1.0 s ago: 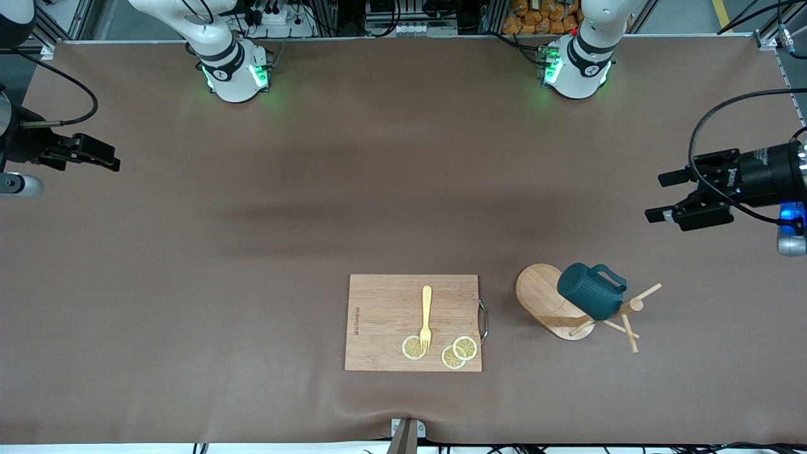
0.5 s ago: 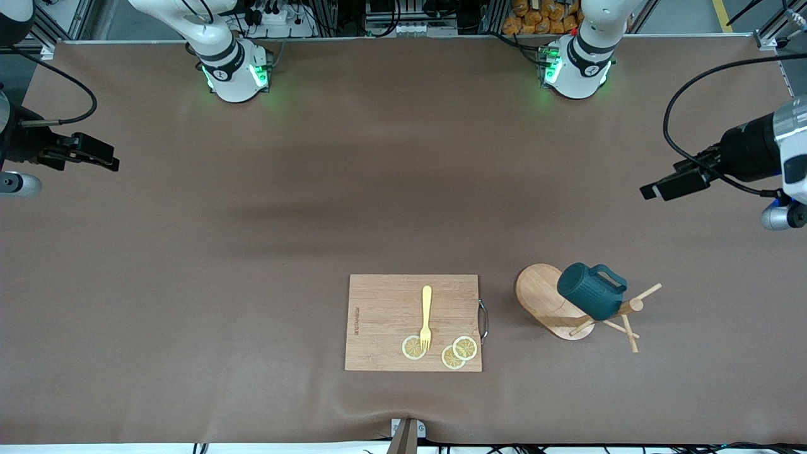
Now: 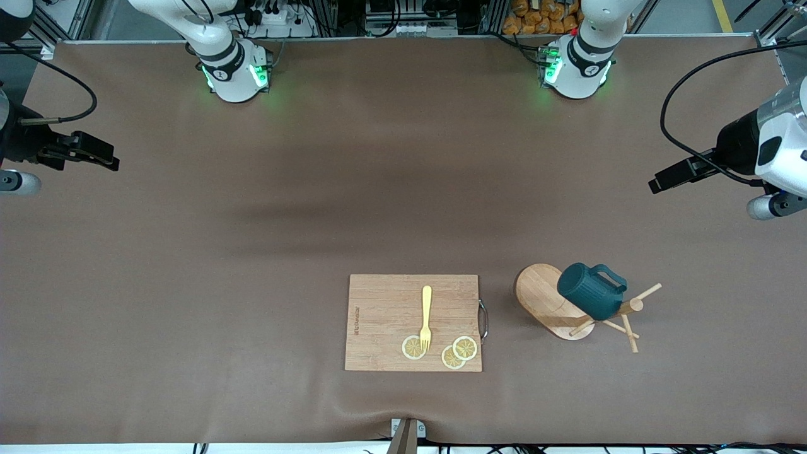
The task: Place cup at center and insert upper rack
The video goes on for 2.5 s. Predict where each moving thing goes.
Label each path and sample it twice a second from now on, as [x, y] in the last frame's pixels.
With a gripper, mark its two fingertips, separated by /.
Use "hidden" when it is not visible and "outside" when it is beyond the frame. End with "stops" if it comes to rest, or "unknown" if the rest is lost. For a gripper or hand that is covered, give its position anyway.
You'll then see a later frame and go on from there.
robot's left gripper: [653, 188]/[697, 173] [669, 191]/[718, 179] [688, 189]/[740, 175] [706, 178]/[760, 162] [701, 155]/[752, 143] [686, 148]/[736, 138]
robot's right gripper: [65, 165]/[116, 166] [64, 164]/[115, 165] [62, 163]/[113, 163] [59, 160]/[110, 160] [54, 154]/[106, 154] [54, 152]/[106, 152]

